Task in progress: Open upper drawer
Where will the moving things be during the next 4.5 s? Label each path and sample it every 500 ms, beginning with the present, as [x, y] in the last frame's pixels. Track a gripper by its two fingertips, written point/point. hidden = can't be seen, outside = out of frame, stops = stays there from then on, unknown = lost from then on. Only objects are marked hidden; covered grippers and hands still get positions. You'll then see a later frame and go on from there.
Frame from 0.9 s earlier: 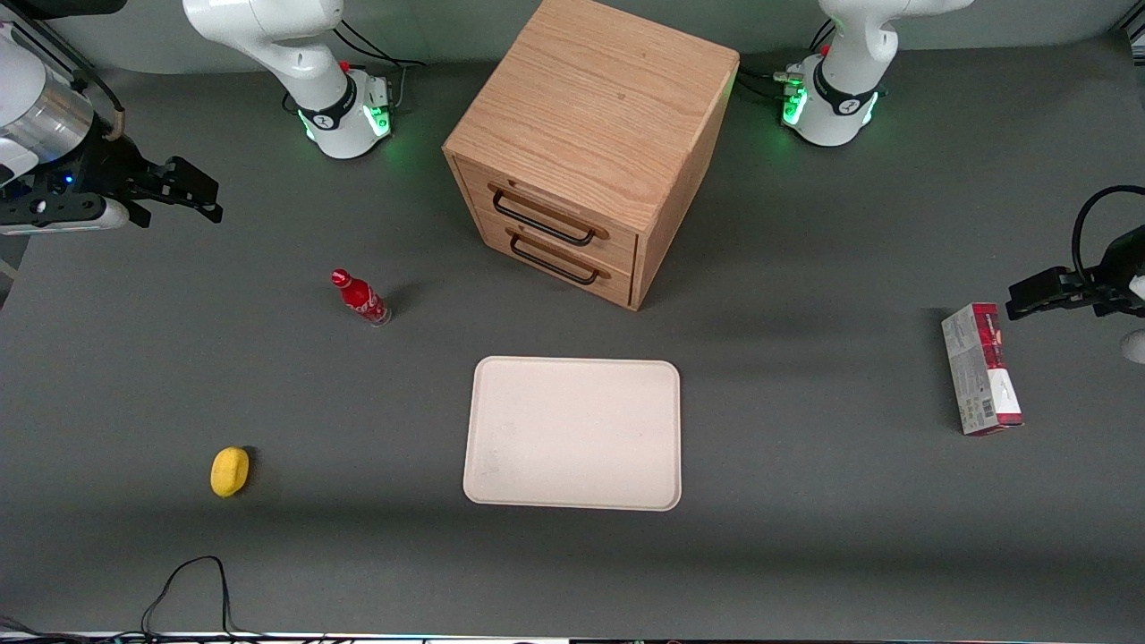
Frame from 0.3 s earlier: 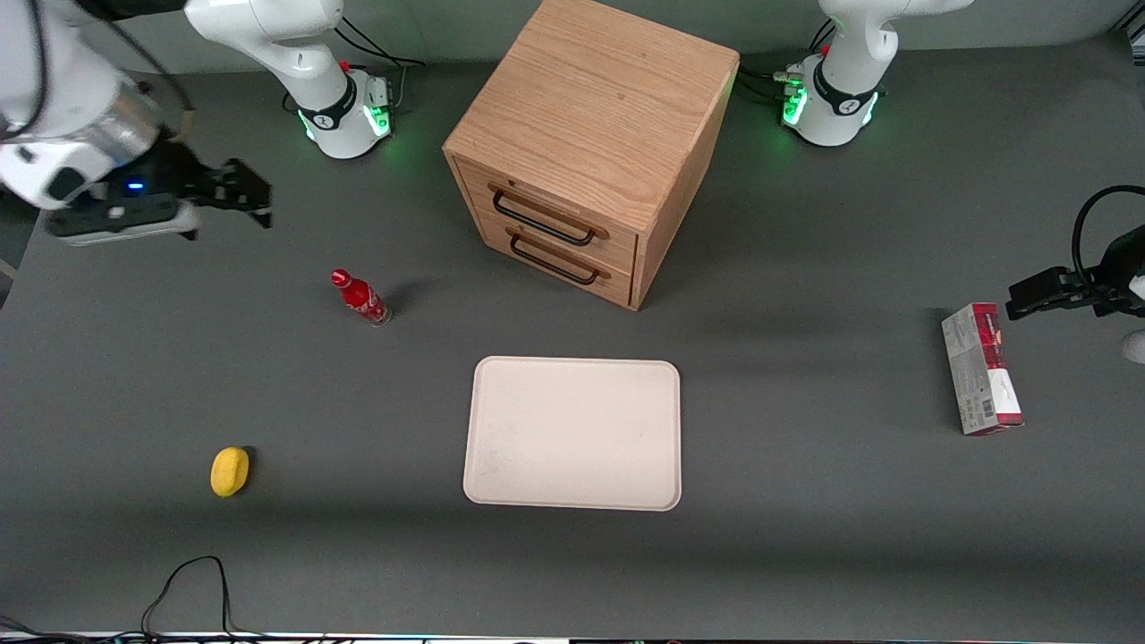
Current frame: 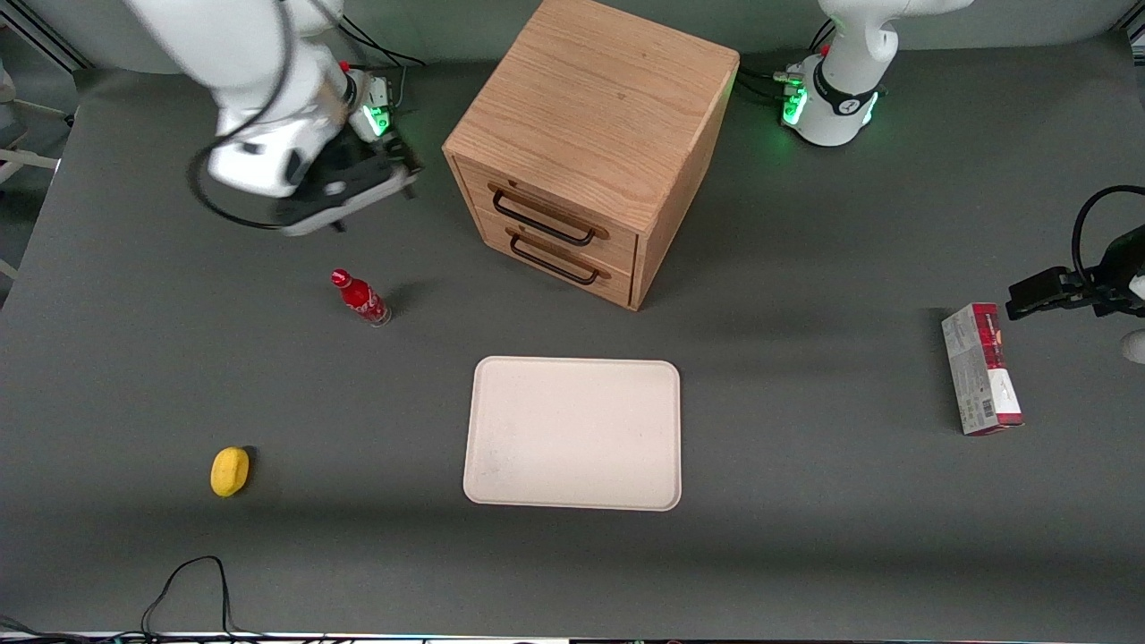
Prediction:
wooden upper drawer with black handle: [581, 156] [581, 156] [581, 156] [581, 156] [581, 157] [563, 189] [530, 244] [508, 281] stops
gripper: [335, 226]/[400, 197] [471, 205]/[511, 153] [503, 251]/[531, 200] [522, 259]/[548, 210] [516, 273]/[541, 225] [501, 312]/[527, 264] [449, 387]/[476, 337] [416, 418]/[449, 367] [357, 453]/[403, 397] [223, 357]/[290, 321]

